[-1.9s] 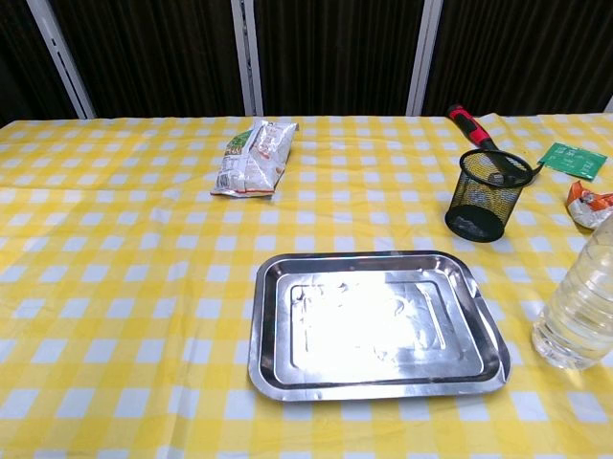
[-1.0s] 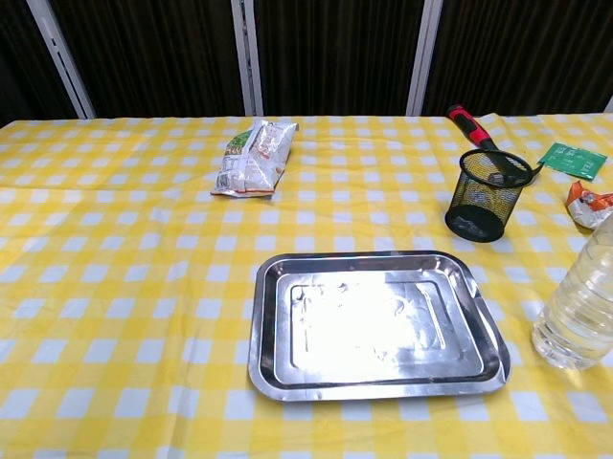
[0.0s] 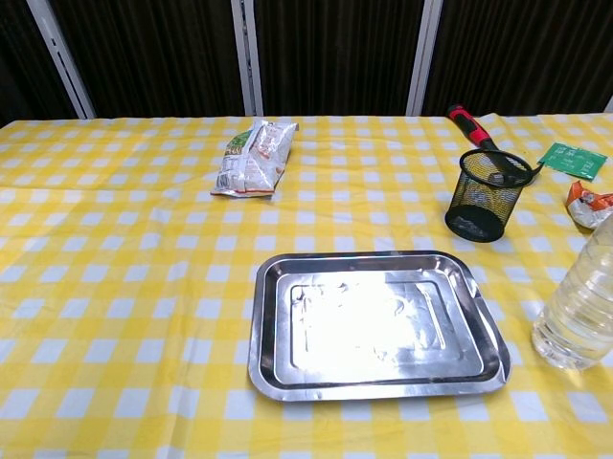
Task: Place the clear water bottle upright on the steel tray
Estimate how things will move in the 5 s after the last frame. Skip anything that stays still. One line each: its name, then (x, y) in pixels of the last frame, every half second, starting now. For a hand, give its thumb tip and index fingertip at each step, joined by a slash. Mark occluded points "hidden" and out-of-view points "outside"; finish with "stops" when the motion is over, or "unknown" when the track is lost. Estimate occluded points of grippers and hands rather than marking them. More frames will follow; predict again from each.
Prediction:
clear water bottle: (601, 279) (601, 279) (601, 279) (600, 278) (598, 268) (580, 210) (526, 156) (508, 154) (525, 68) (542, 37) (531, 113)
robot hand with orange fingertips: outside outside (611, 299)/(560, 219) (587, 299)/(555, 250) (568, 290)/(551, 261) (548, 234)/(530, 207) (470, 195)/(456, 169) (447, 196)/(437, 171) (475, 78)/(461, 68) (493, 36)/(475, 28) (474, 139)/(458, 121)

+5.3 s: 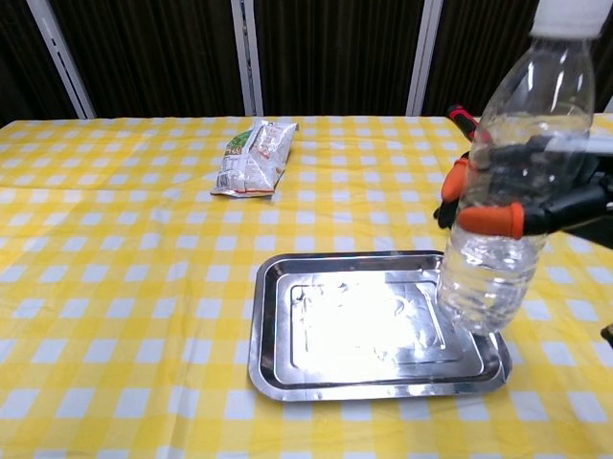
clear water bottle: (519, 172) (574, 9) (547, 56) (467, 166) (559, 161) hidden (533, 155) (569, 160) hidden (556, 190) (438, 203)
robot hand with orange fingertips: (459, 218)/(445, 197) (535, 0)/(512, 0) (500, 44)/(484, 38) (400, 215)/(393, 186) (499, 193)/(491, 171) outside (470, 186)/(463, 165) (511, 182)/(505, 162) outside (522, 201)/(516, 179) (380, 242)/(381, 218)

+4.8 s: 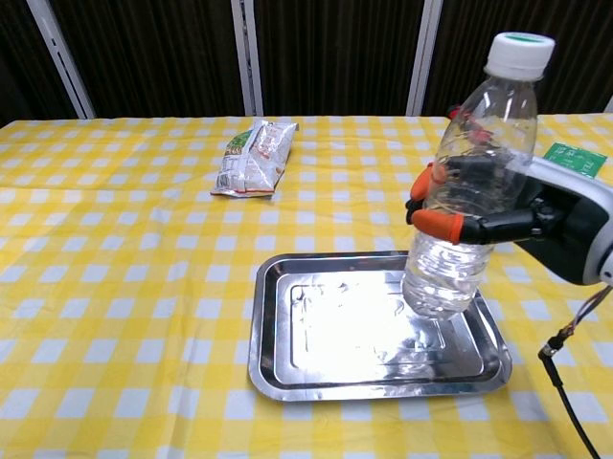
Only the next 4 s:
clear water bottle: (476, 182) (409, 223) (401, 239) (421, 249) (414, 262) (422, 258) stops
robot hand with orange fingertips: (414, 218)/(413, 196) (355, 259)/(357, 235) (351, 266)/(355, 244) (374, 268)/(376, 244) (366, 319)/(358, 235) (404, 327)/(397, 227) (611, 251)/(600, 171) outside outside

